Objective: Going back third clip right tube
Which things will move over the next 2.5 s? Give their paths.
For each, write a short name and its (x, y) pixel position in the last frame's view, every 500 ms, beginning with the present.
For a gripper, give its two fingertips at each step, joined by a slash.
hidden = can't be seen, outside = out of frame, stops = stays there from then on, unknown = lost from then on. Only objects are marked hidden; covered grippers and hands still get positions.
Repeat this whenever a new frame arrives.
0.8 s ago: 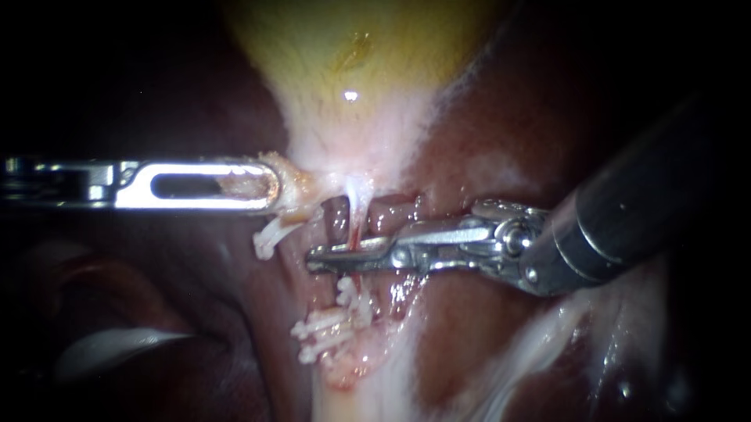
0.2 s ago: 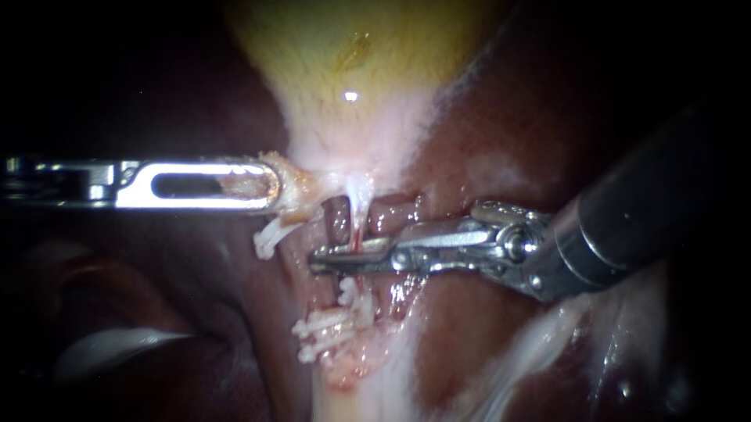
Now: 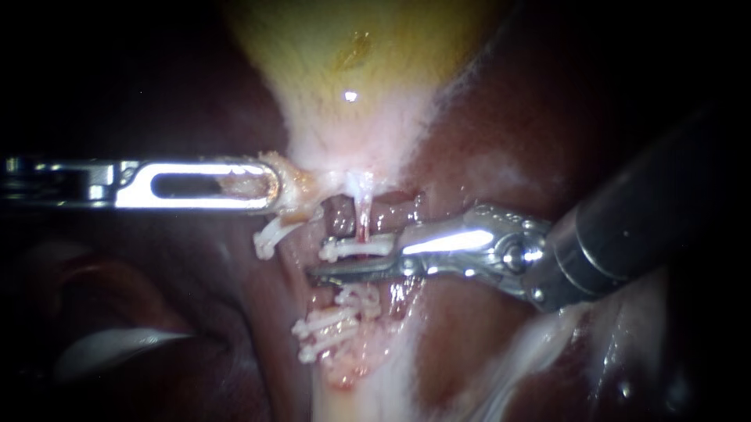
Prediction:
white surgical clip: (357, 247) (357, 244) (366, 241) (364, 241) (363, 240) (369, 239)
right gripper: (324, 244)/(307, 273) (329, 232)/(310, 287) (359, 216)/(344, 277) (402, 206)/(400, 278) (439, 197)/(442, 275) (453, 196)/(455, 275)

